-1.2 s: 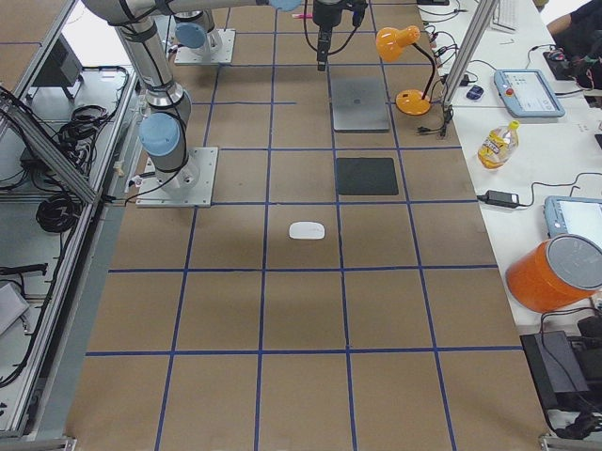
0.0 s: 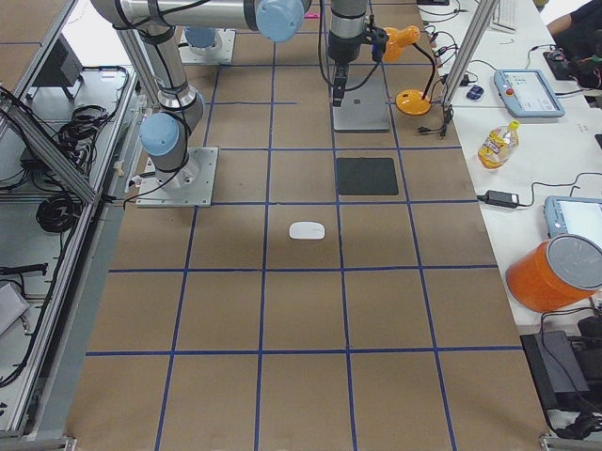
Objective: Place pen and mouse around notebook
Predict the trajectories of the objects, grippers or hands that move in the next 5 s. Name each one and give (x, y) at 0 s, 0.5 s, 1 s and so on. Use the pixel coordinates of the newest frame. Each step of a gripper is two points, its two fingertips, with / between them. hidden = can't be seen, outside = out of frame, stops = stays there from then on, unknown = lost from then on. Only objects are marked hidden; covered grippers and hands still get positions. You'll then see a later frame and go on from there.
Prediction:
white computer mouse: (307, 230) (307, 230) (307, 230) (307, 230) (307, 230) (308, 229) (310, 227) (328, 212) (364, 181) (368, 172) (367, 171)
pink pen: (306, 16) (306, 16) (306, 16) (306, 16) (306, 16) (306, 15) (306, 14) (306, 13) (306, 14) (304, 33) (303, 55)
robot's left gripper: outside outside outside/(305, 10) (304, 6)/(307, 16) (305, 10)/(308, 19) (304, 13)/(307, 21) (305, 16)/(306, 19) (308, 13)/(309, 15) (306, 16)/(308, 17) (304, 34)/(307, 35) (303, 63)/(307, 64)
robot's right gripper: (339, 85)/(337, 106) (333, 146)/(327, 170) (310, 195)/(306, 218) (309, 208)/(308, 230) (313, 215)/(314, 237) (311, 219)/(311, 240) (308, 224)/(308, 239) (341, 203)/(343, 219) (373, 172)/(375, 186) (370, 165)/(371, 177) (370, 164)/(371, 178)

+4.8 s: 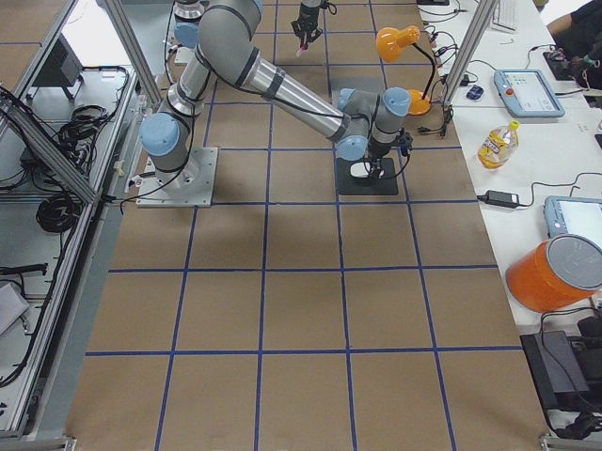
pink pen: (303, 46) (304, 67) (305, 87) (304, 95) (304, 99) stops
robot's left gripper: (303, 49)/(306, 50) (302, 78)/(306, 79) (303, 92)/(307, 93) (306, 99)/(310, 99) (303, 102)/(308, 103) (299, 97)/(317, 98) (307, 70)/(326, 74) (311, 20)/(326, 28) outside outside outside
robot's right gripper: (369, 165)/(370, 178) (374, 156)/(375, 175) (364, 122)/(366, 141) (341, 85)/(342, 105) (328, 70)/(329, 90) (335, 63)/(337, 82) stops

